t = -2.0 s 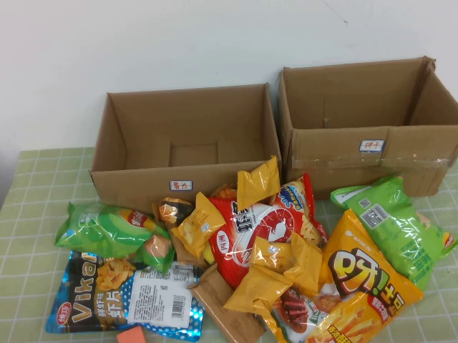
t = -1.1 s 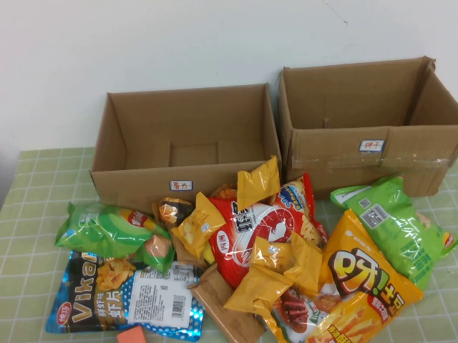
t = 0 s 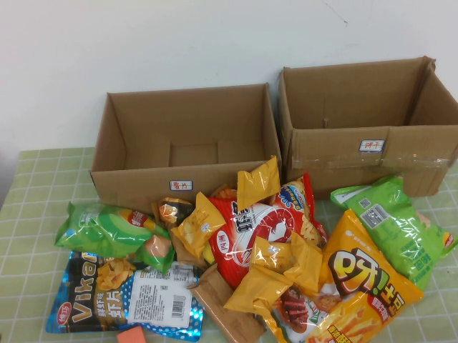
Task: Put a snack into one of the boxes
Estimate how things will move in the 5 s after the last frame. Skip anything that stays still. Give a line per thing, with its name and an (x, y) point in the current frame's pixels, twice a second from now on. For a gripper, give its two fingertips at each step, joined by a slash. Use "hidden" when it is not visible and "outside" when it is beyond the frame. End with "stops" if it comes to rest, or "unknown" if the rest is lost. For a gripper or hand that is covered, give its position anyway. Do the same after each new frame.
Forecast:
green chip bag: (114, 236) (114, 236) (114, 236) (114, 236) (114, 236) (114, 236) (115, 236) (115, 236) (116, 236) (125, 232) (107, 211)
robot's left gripper: outside outside outside outside (35, 253)/(35, 253) (58, 227)/(83, 238) (56, 221)/(101, 223) (60, 232)/(103, 233) (66, 237)/(107, 237) (88, 233)/(92, 233) (74, 193)/(74, 193)

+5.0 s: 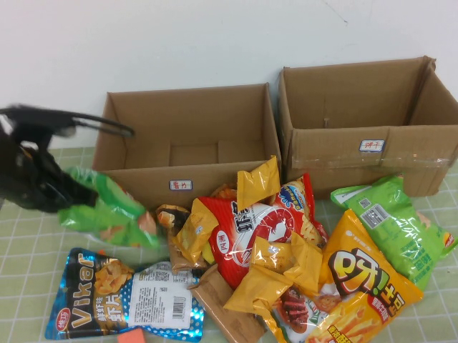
green chip bag: (107, 211) (102, 157) (130, 108) (142, 96) (145, 149) stops
robot's left gripper: (74, 193)/(74, 193) (69, 105)/(69, 105) (96, 41)/(96, 41) (128, 42)/(128, 42) (133, 77)/(152, 75) outside (113, 68)/(114, 68) (43, 168)/(43, 168) (33, 251)/(33, 251) (111, 204)/(112, 204) (155, 183)/(155, 183)

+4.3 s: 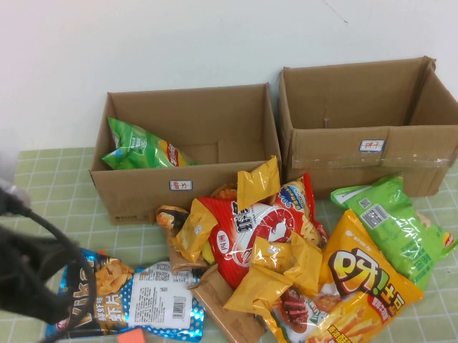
small yellow snack packet: (195, 230) (195, 230) (195, 230) (195, 230) (195, 230) (196, 228) (200, 226) (238, 184) (285, 132) (333, 80) hidden
red shrimp cracker bag: (263, 232) (263, 232) (263, 232) (263, 232) (263, 232) (263, 232) (266, 232) (268, 231) (271, 230) stops
small yellow snack packet: (258, 184) (258, 184) (258, 184) (258, 184) (258, 184) (258, 184) (260, 183) (263, 183) (266, 183) (270, 183) (270, 183)
robot's left gripper: (75, 240)/(75, 240) (128, 185)/(129, 186) (183, 178)/(183, 178) (170, 209)/(208, 226) (164, 225)/(193, 235) (188, 217)/(212, 234) (197, 223)/(208, 231) (217, 172)/(226, 176) (299, 67)/(309, 74) (346, 59)/(356, 64) (325, 60)/(357, 74)

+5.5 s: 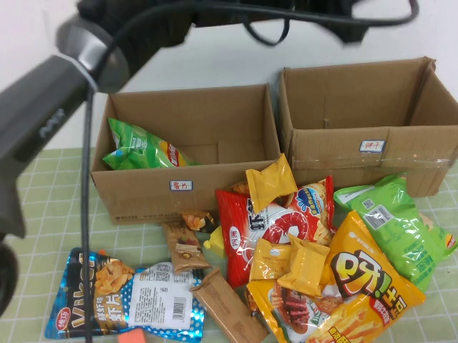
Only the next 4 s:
robot's left gripper: outside (312, 101)/(312, 101) (243, 193)/(243, 193) (138, 164)/(139, 164) (22, 164)/(22, 164) outside outside stops

